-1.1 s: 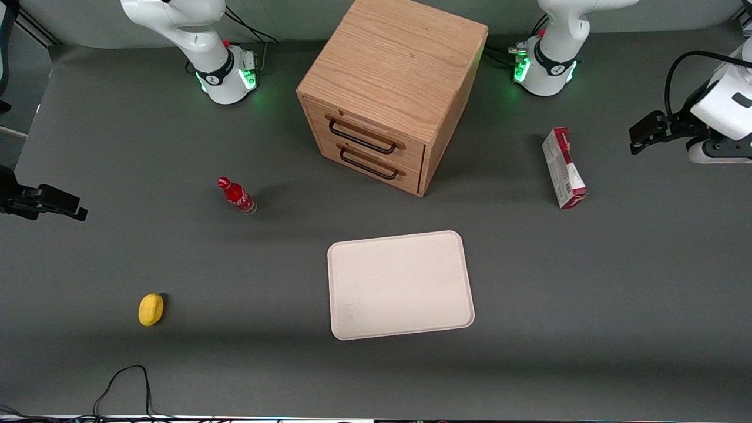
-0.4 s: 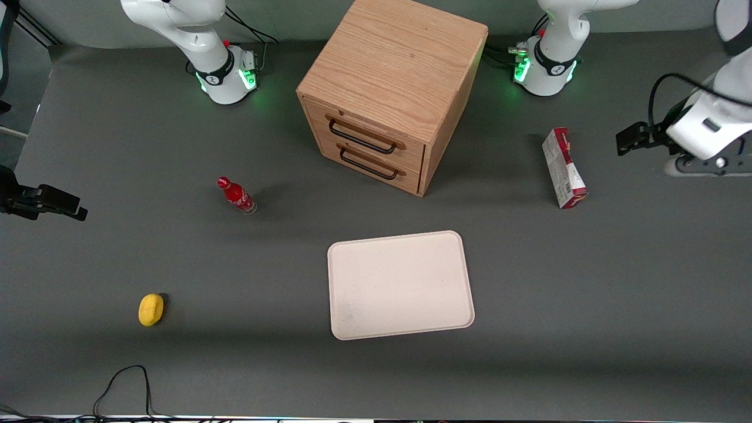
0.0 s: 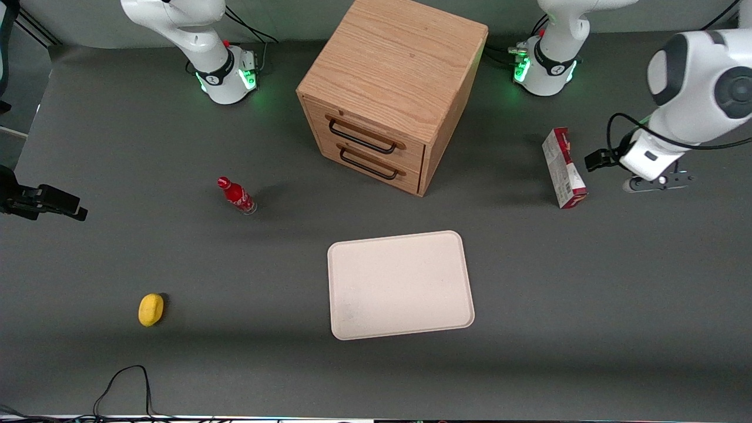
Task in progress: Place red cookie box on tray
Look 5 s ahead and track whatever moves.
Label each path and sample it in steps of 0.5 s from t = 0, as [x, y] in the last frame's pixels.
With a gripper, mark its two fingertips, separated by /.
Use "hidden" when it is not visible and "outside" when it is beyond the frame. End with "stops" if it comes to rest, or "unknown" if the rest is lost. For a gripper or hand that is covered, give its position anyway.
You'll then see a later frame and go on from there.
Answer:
red cookie box: [564, 168] [564, 168] [564, 168] [568, 167] [592, 170] [620, 182] [611, 211] [553, 242] [487, 267] [464, 274] [455, 274]
gripper: [592, 168]/[630, 163] [564, 168]/[595, 163] [556, 171]/[583, 165] [564, 165]/[568, 164] [578, 165]/[580, 165] [622, 176]/[624, 176] [612, 205]/[614, 205] [540, 242]/[543, 242] [476, 264]/[478, 263] [453, 271]/[455, 271] [451, 268]/[453, 268]

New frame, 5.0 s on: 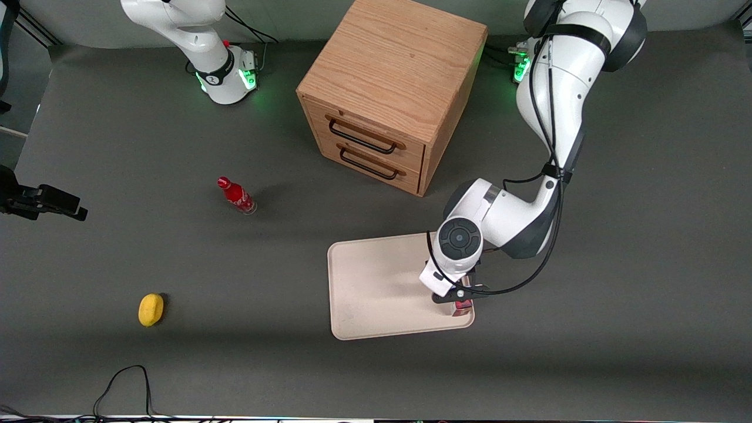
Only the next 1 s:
gripper: [451, 268]/[453, 268] [444, 271]/[458, 269] [473, 278]/[510, 270]

